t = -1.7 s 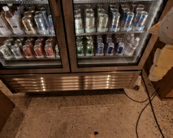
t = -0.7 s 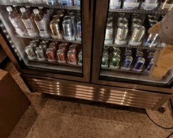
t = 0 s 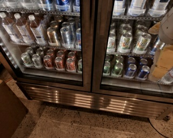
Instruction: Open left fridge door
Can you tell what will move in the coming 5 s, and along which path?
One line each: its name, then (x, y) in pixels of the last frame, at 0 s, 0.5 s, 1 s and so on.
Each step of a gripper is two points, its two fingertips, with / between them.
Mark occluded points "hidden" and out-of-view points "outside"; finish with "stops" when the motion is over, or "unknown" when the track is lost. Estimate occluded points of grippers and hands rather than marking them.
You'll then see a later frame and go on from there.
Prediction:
robot gripper: (149, 31)/(152, 79) (149, 31)/(151, 78) (144, 35)/(146, 79) (137, 42)/(138, 80) (125, 46)/(128, 84) (112, 48)/(117, 87) (109, 49)/(115, 89) (110, 49)/(117, 89) (110, 50)/(118, 89) (108, 47)/(117, 90) (106, 40)/(116, 91)

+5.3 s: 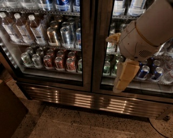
robot gripper: (106, 40)/(116, 91) (107, 42)/(118, 92) (112, 47)/(123, 92) (110, 47)/(122, 92) (107, 48)/(121, 93) (105, 49)/(121, 94) (103, 50)/(121, 96) (103, 47)/(120, 92) (106, 41)/(118, 85) (104, 34)/(112, 78) (101, 27)/(109, 73)

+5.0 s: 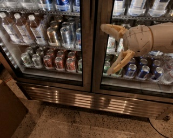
steel-framed glass fridge door: (48, 44) (48, 44) (48, 44) (48, 44) (48, 44) (48, 44) (48, 44) (48, 44) (48, 44) (49, 44) (55, 44)
robot gripper: (101, 27)/(109, 73) (96, 22)/(103, 67) (96, 19)/(102, 56) (90, 15)/(96, 54) (90, 13)/(95, 53) (91, 12)/(93, 53) (92, 15)/(94, 55) (95, 16)/(94, 56) (95, 17)/(93, 55) (95, 18)/(92, 54) (96, 19)/(90, 51)

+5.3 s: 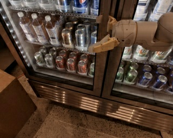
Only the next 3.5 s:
steel-framed glass fridge door: (59, 44) (49, 48) (39, 51) (31, 52) (26, 51) (26, 52) (25, 52) (24, 53)
robot gripper: (97, 19)/(90, 50) (93, 24)/(89, 43) (90, 28)/(88, 37) (87, 30)/(88, 33) (88, 30)/(88, 32) (87, 30)/(88, 32) (87, 29)/(87, 33) (87, 29)/(87, 34)

